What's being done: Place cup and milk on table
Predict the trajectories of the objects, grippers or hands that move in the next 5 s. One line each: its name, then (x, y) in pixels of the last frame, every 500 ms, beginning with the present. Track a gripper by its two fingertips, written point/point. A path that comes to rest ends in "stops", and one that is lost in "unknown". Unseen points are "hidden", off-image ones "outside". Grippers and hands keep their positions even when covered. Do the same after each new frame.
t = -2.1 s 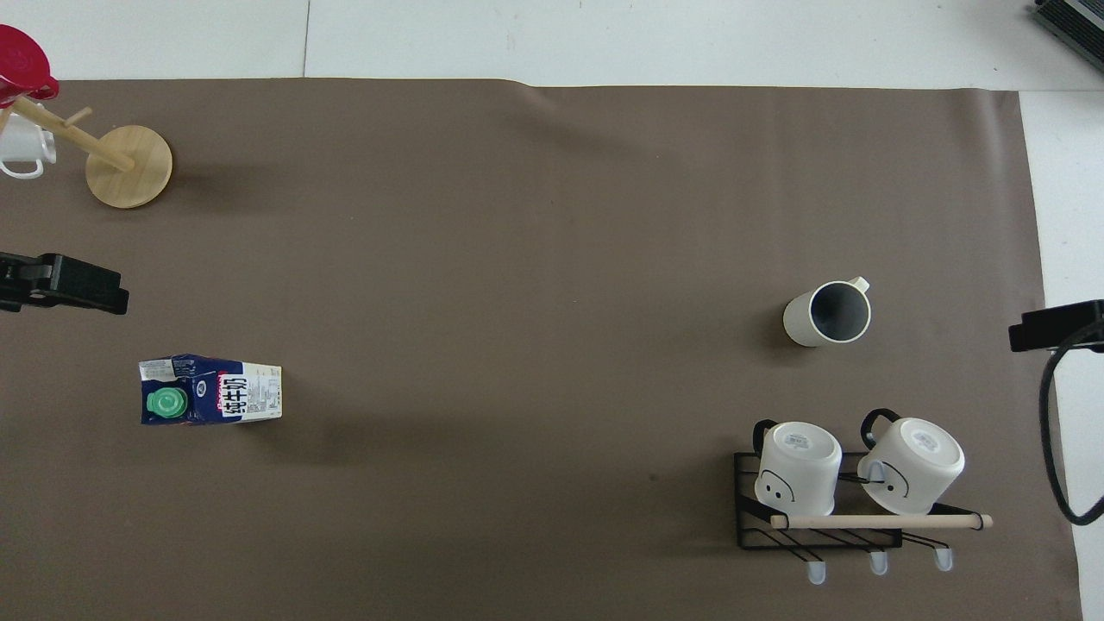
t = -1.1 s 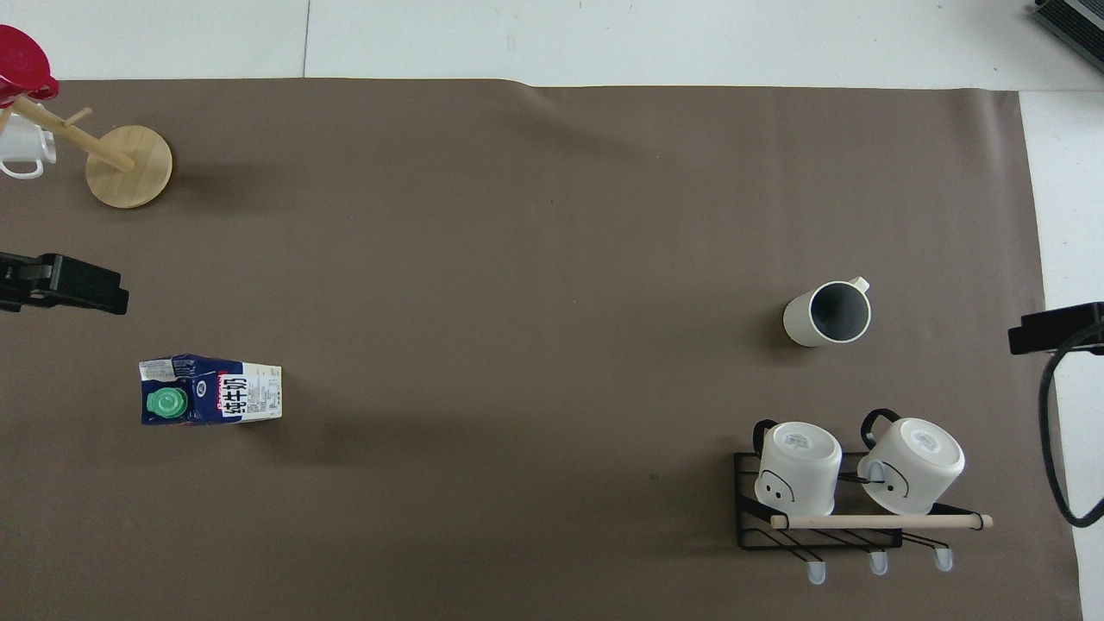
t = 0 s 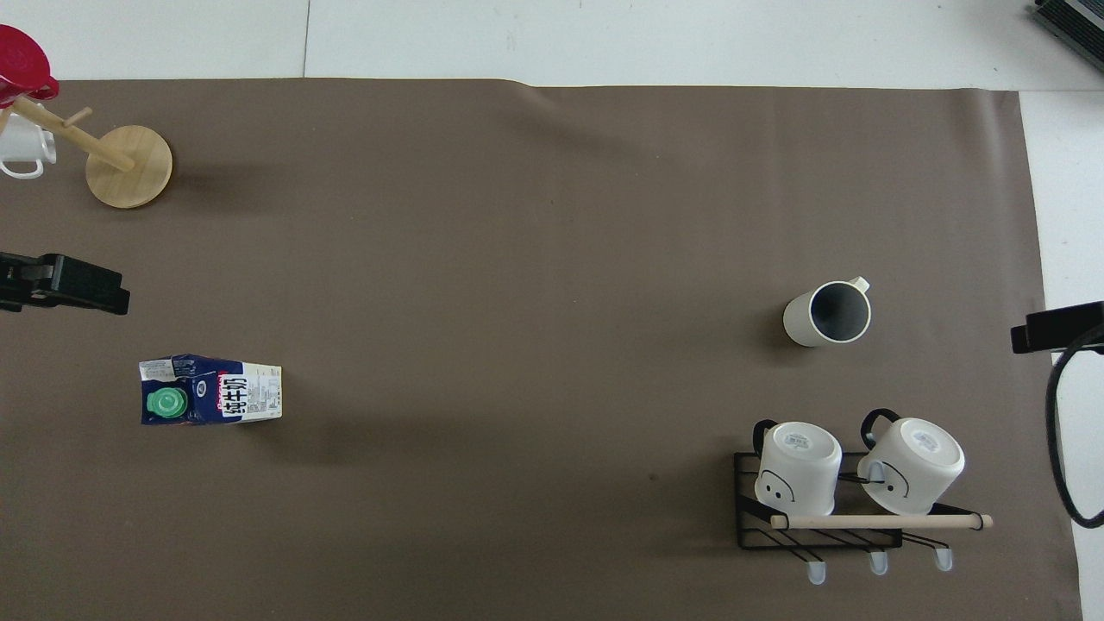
white mug with dark interior: (826, 314) (826, 314) (826, 314) (826, 314) (826, 314) (826, 314) (826, 314) (826, 314) (826, 314) (828, 311) (835, 291)
robot's left gripper: (117, 300)/(16, 299) (116, 300)/(16, 299) (116, 300)/(16, 299) (116, 300)/(15, 299) (120, 305)/(20, 304) (117, 306)/(17, 304) (116, 305)/(15, 304) (115, 305)/(14, 304) (121, 306)/(21, 304) (124, 315)/(24, 313) (132, 335)/(34, 333)
robot's right gripper: outside/(1022, 340) outside/(1010, 341) (1029, 311)/(938, 313) (944, 294)/(864, 295) (875, 295)/(805, 294) (841, 305)/(777, 305) (836, 309)/(776, 306) (811, 309)/(791, 308) (802, 309)/(799, 309) (813, 285)/(810, 285) (803, 280)/(799, 279)

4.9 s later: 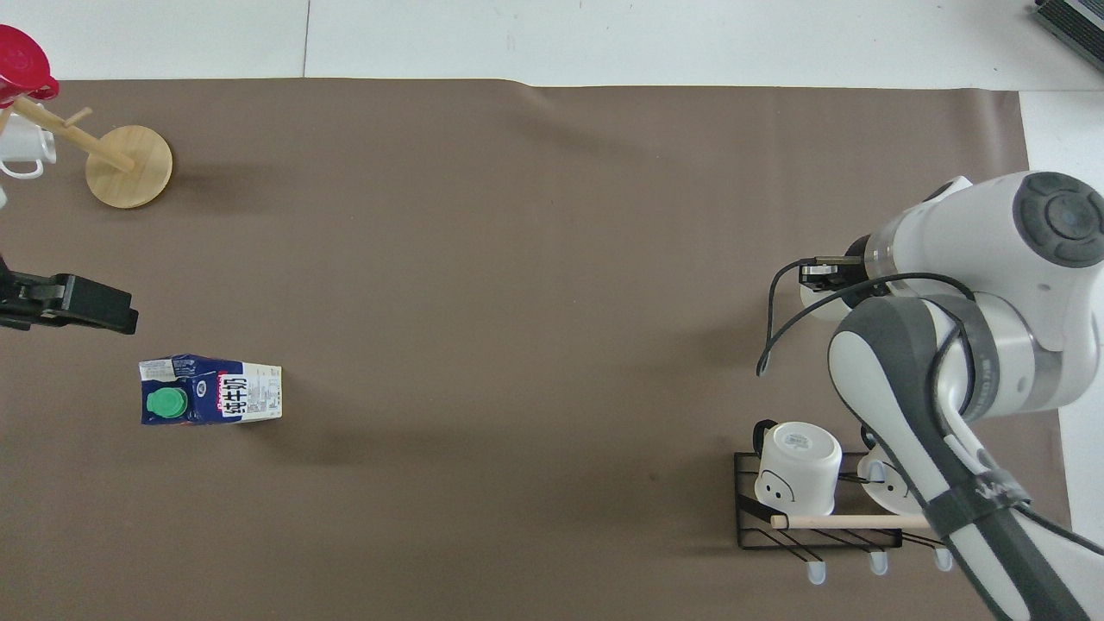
white mug with dark interior: (842, 290) (790, 297) (680, 323) hidden hidden hidden hidden hidden (588, 343) stops
robot's left gripper: (129, 330)/(30, 327) (147, 371)/(51, 368) (169, 380)/(77, 373) (184, 393)/(96, 386) (193, 402)/(109, 396) (202, 404)/(120, 399) (208, 402)/(128, 397) (208, 398)/(129, 393) (210, 391)/(132, 387) (210, 385)/(133, 382) (216, 389)/(141, 385)
robot's right gripper: (816, 277)/(813, 277) (718, 300)/(715, 300) (619, 318)/(616, 318) (553, 335)/(550, 335) (559, 337)/(557, 337) (561, 340)/(559, 339) (574, 343)/(548, 338) (597, 327)/(530, 312) (682, 298)/(609, 281) (829, 285)/(748, 274) (976, 326)/(888, 316)

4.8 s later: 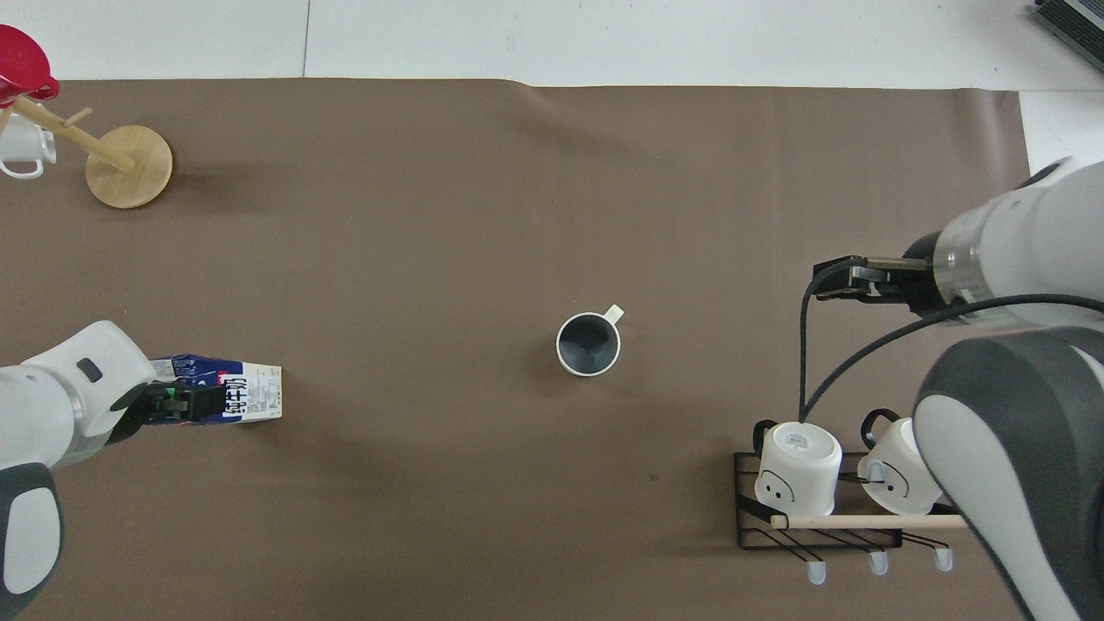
blue milk carton with green cap: (210, 390) (210, 390) (209, 386) (205, 378) (251, 353) (358, 321) (391, 326) (447, 325) (488, 324) stops
robot's left gripper: (216, 388)/(140, 385) (212, 388)/(152, 385) (203, 383)/(157, 381) (195, 372)/(149, 371) (248, 344)/(201, 349) (337, 309)/(292, 314) (433, 323)/(390, 329) (482, 321)/(442, 329) (503, 318)/(464, 327) stops
robot's right gripper: (921, 304)/(835, 293) (1023, 338)/(935, 328) (1070, 335)/(981, 325) outside/(1039, 304) outside/(1059, 325) outside/(1035, 330) stops

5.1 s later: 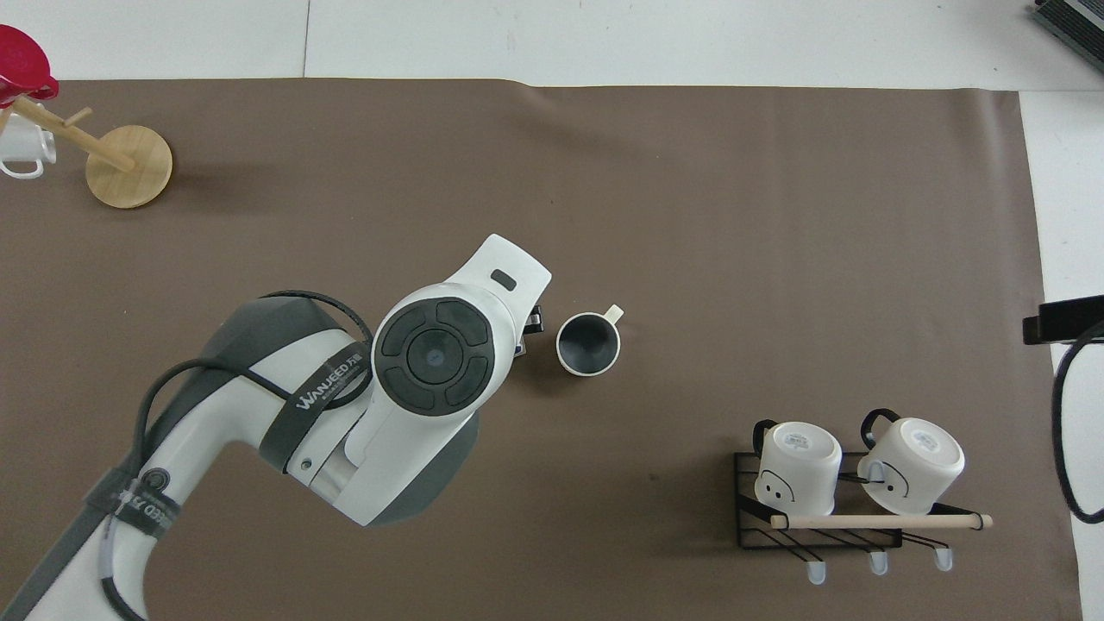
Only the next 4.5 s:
robot's left gripper: (499, 316)/(457, 322) (506, 318)/(459, 323) (517, 317)/(447, 324) (510, 306)/(432, 317) (422, 305)/(334, 308) (264, 288)/(163, 285) (166, 307)/(57, 303) (131, 307)/(22, 306) (151, 309)/(47, 310) (145, 312)/(41, 314)

